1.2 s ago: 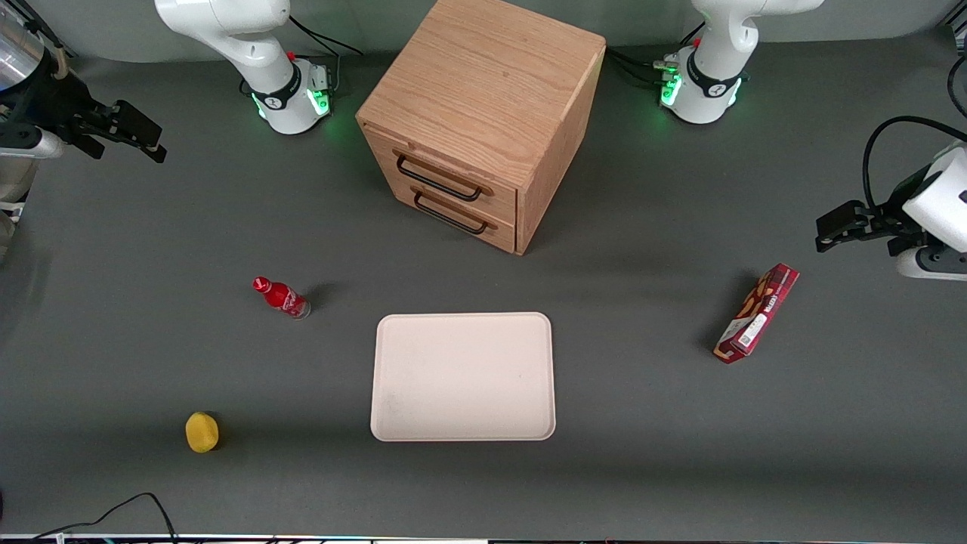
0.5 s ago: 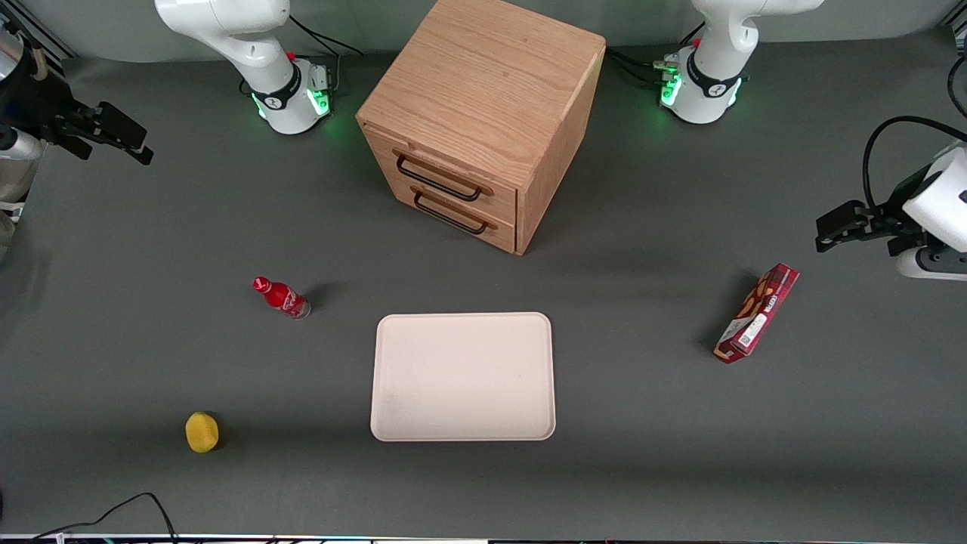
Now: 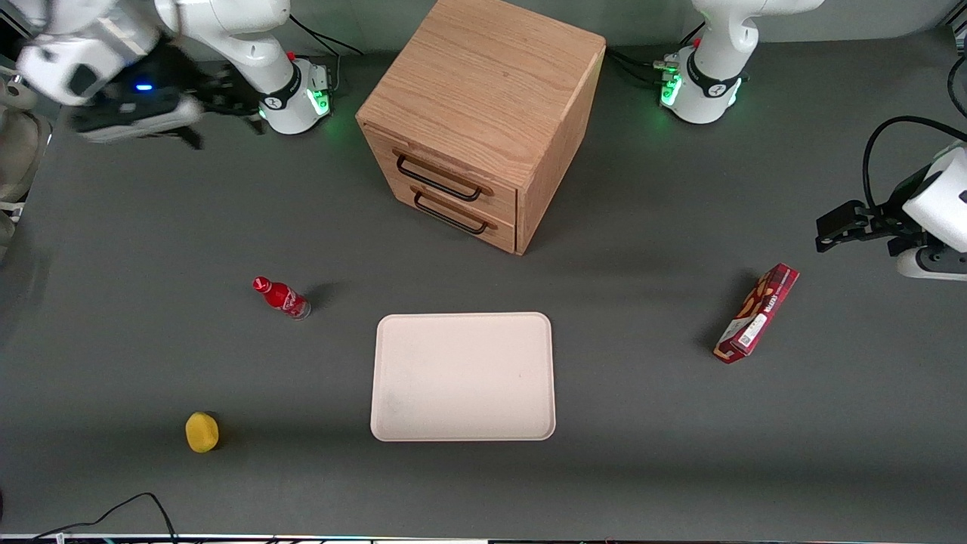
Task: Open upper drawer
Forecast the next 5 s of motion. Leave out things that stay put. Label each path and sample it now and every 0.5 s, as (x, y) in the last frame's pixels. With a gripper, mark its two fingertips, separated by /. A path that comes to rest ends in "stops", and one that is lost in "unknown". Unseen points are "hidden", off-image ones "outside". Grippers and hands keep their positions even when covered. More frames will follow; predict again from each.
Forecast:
upper wooden drawer with black handle: (468, 128) (468, 128) (468, 128) (468, 128) (468, 128) (468, 128) (461, 141) (450, 163) (434, 189) (422, 211) (418, 218)
gripper: (202, 145)/(260, 131) (317, 164)/(360, 125) (362, 206)/(385, 158) (385, 224)/(407, 182) (408, 221)/(431, 181) (414, 220)/(437, 181) (413, 224)/(436, 186) (393, 256)/(419, 220) (373, 284)/(399, 248) (351, 307)/(378, 272) (324, 322)/(352, 286)

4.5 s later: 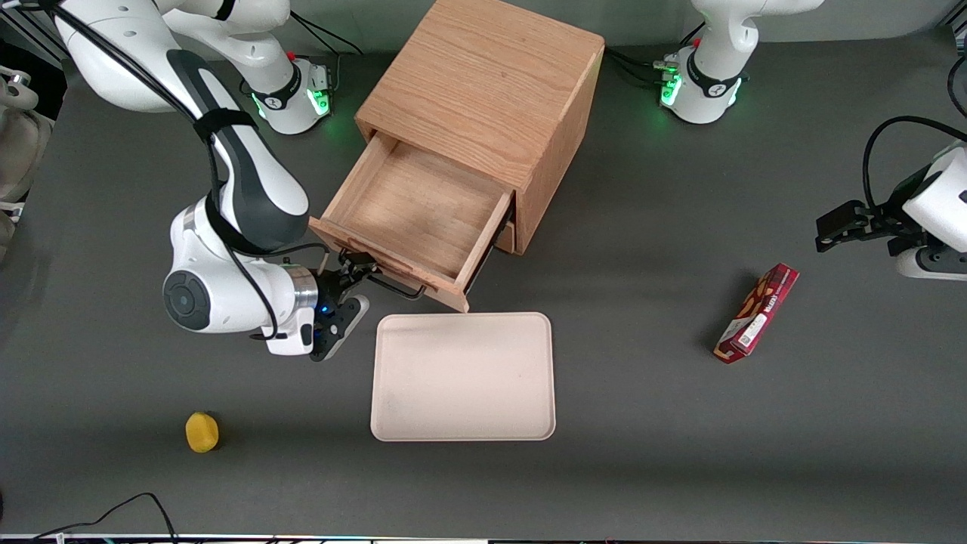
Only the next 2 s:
upper wooden drawer with black handle: (422, 212) (418, 218) (414, 224) (410, 231) (409, 231)
gripper: (351, 307)/(378, 272) (324, 322)/(352, 286) (296, 311)/(326, 269) (203, 212)/(263, 191) (114, 173)/(174, 185)

